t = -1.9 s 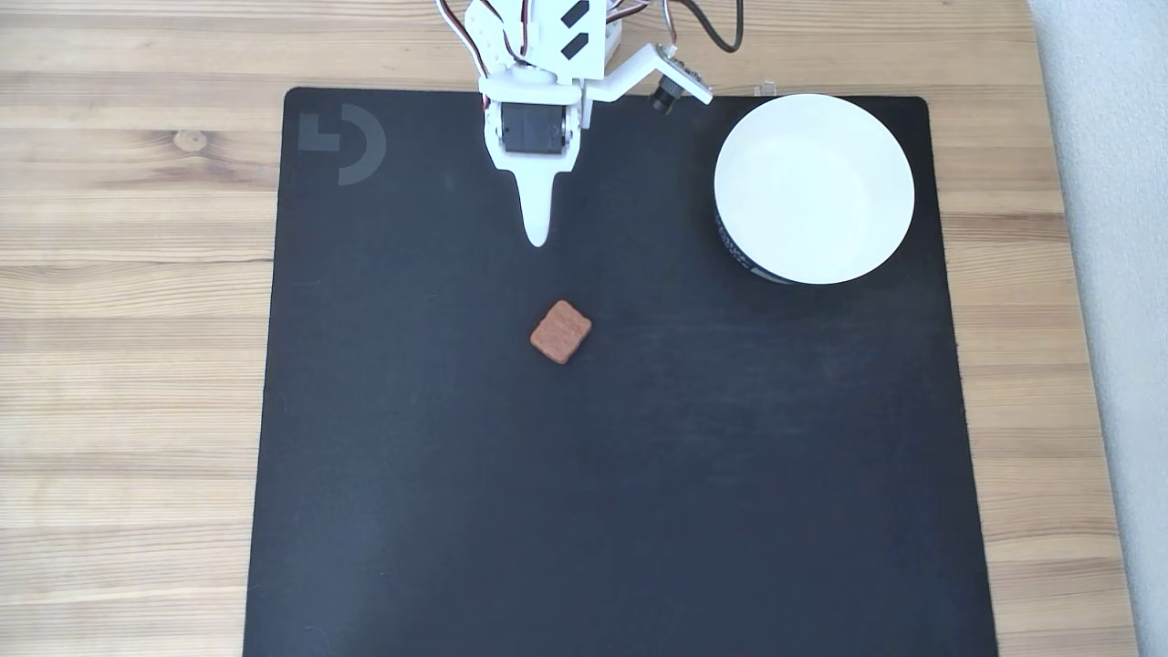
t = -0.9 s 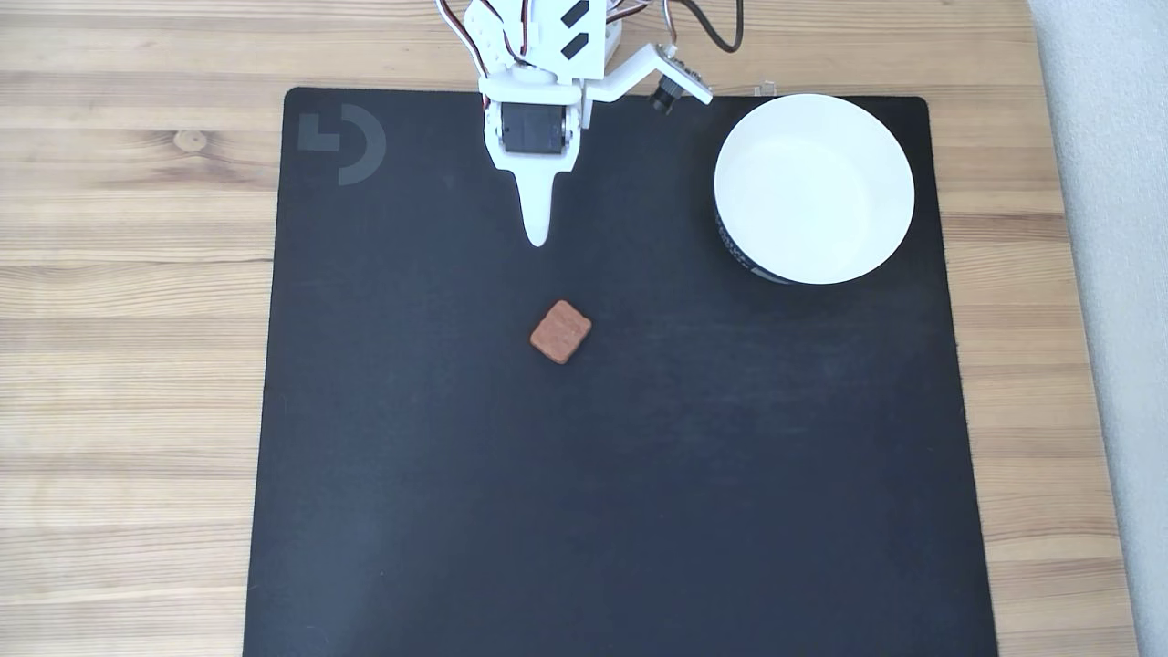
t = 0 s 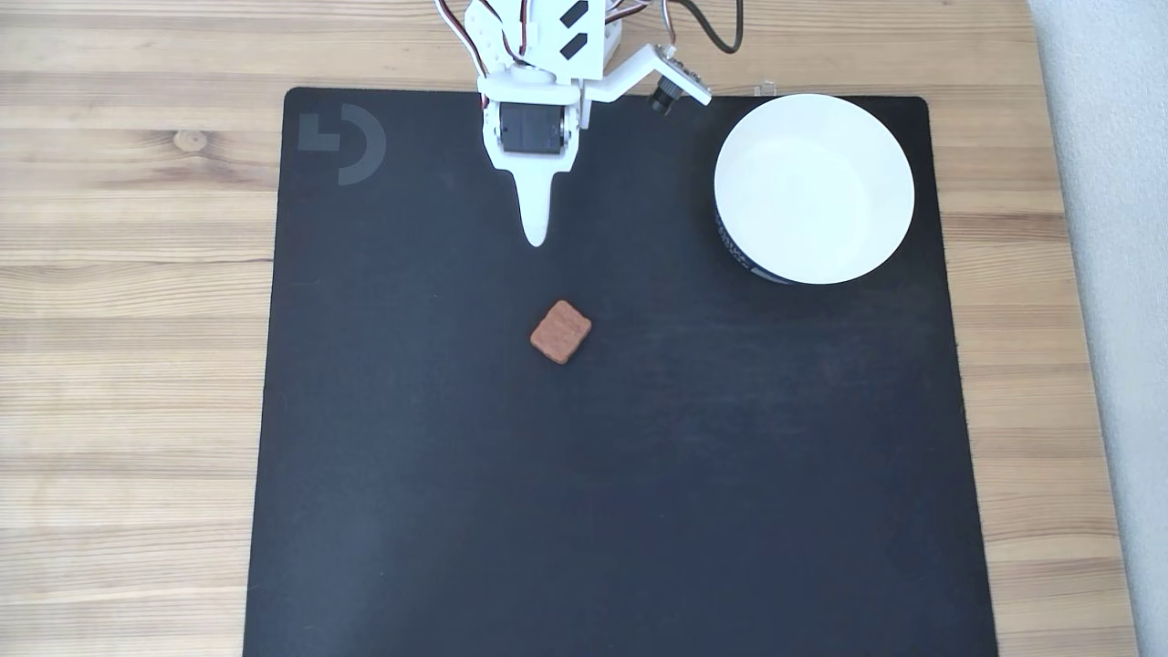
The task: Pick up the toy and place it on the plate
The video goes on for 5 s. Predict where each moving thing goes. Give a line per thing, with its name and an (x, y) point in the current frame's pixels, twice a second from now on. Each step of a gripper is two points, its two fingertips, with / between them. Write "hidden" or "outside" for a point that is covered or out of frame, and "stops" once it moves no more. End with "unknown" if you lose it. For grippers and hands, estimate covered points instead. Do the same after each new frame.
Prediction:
gripper: (539, 246)/(539, 246) (525, 245)/(525, 246) (521, 238)/(521, 238) (527, 290)/(527, 290) (534, 351)/(534, 351) (558, 342)/(558, 343) (563, 339)/(563, 339) (562, 331)/(562, 331) (562, 330)/(562, 331) (559, 314)/(560, 314) (551, 299)/(606, 354)

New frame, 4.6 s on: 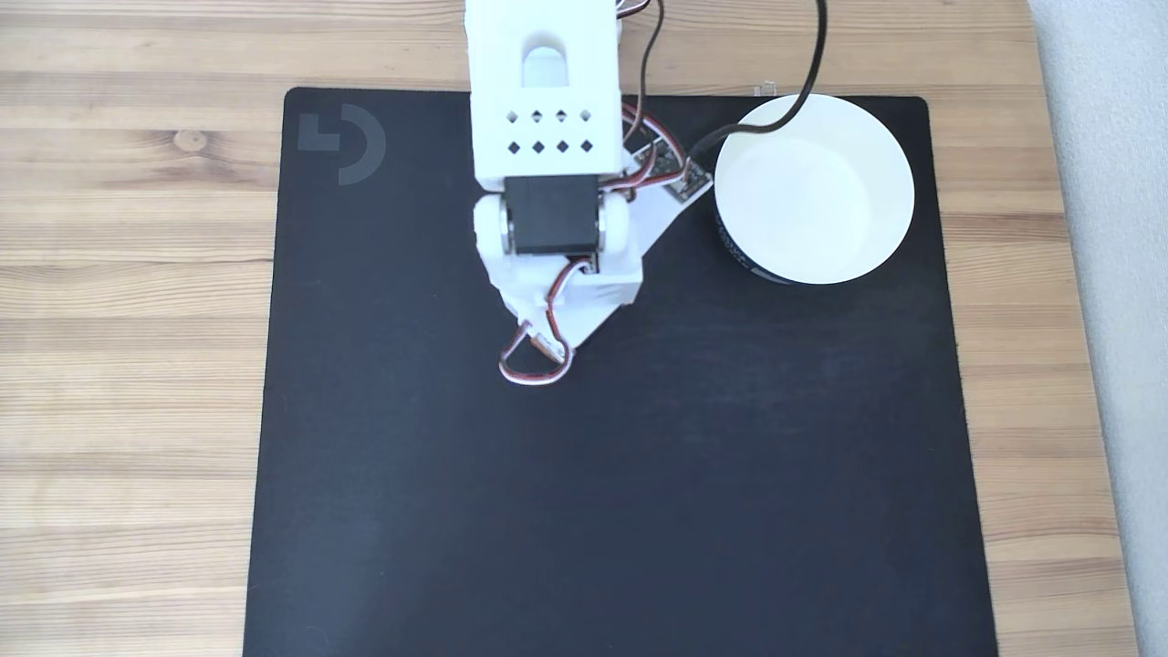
brown square toy block: (562, 332) (562, 332) (562, 332) (562, 332) hidden hidden hidden hidden hidden hidden (677, 331)
gripper: (554, 314)/(554, 314) (550, 297)/(609, 357) (543, 292)/(602, 354) (543, 286)/(599, 346) (533, 286)/(585, 346) (532, 292)/(583, 351) (532, 290)/(583, 349) (532, 295)/(577, 347) (532, 314)/(544, 327) (558, 324)/(566, 340) (690, 324)/(697, 342)

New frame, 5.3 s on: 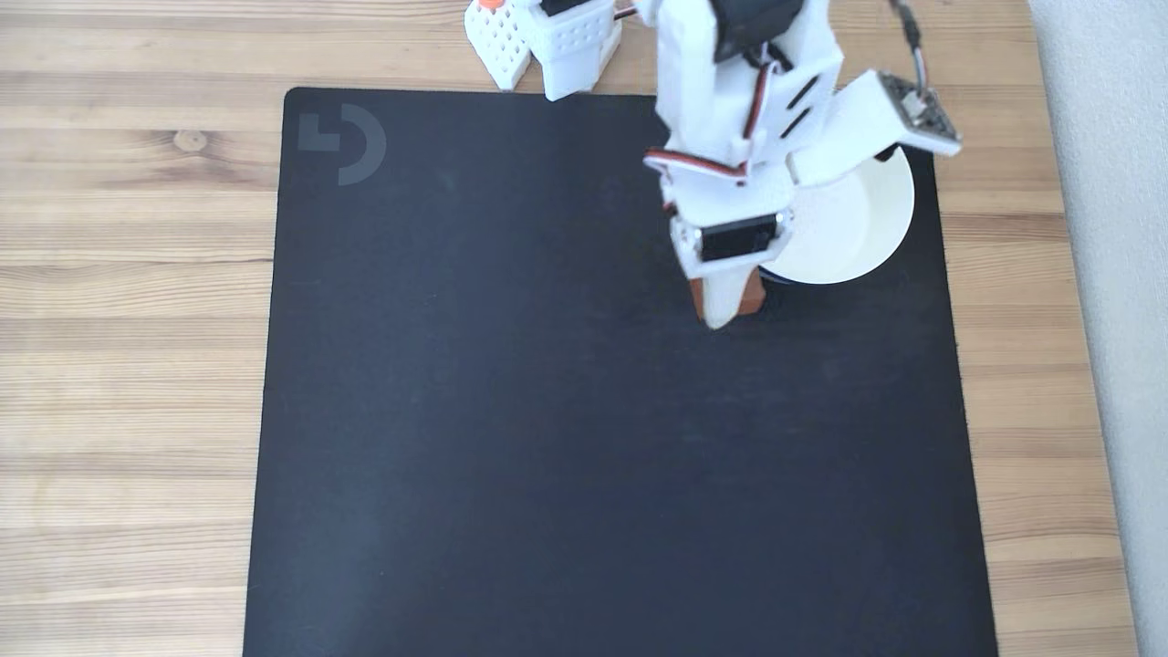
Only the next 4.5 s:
brown square toy block: (728, 292) (790, 229) (804, 199) (804, 241) stops
gripper: (715, 275)/(719, 292) (778, 208)/(781, 223) (795, 181)/(797, 194) (797, 182)/(802, 210) (723, 269)/(723, 269) (538, 279)/(538, 279) (542, 277)/(542, 278) (541, 266)/(541, 266) stops

